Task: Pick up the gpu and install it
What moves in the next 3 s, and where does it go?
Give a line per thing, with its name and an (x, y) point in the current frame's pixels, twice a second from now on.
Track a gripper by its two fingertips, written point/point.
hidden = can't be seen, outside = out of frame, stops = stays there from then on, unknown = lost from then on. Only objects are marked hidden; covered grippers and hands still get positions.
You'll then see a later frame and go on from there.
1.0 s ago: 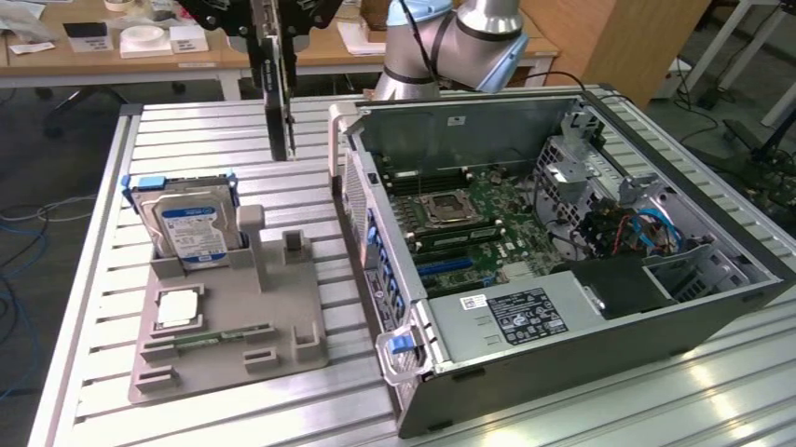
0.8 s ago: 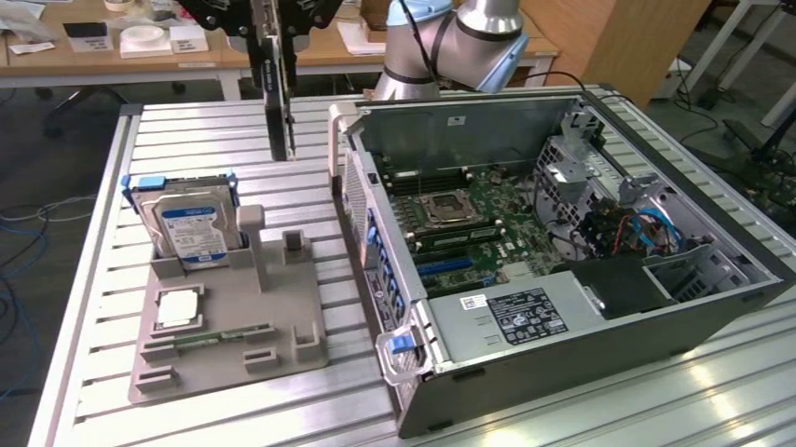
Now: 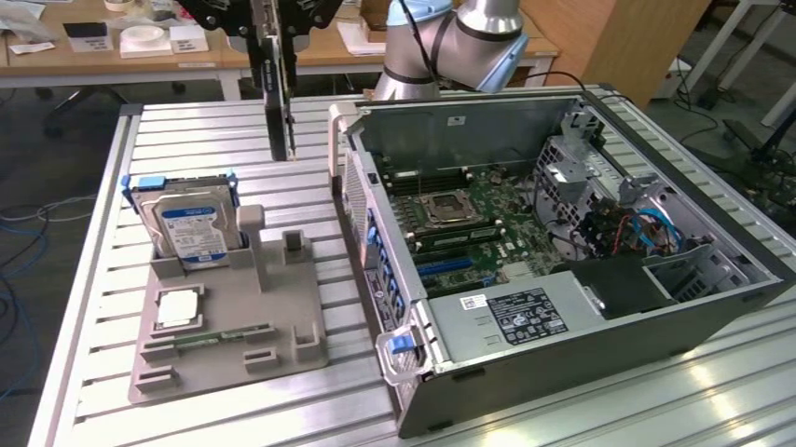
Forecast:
graphics card: (274, 75) (274, 79) (275, 86) (277, 95) (278, 102) (279, 106) (281, 110)
gripper: (287, 82)/(263, 83) (287, 83)/(263, 83) (287, 93)/(264, 94) (288, 102)/(266, 103) (289, 111)/(267, 112) stops

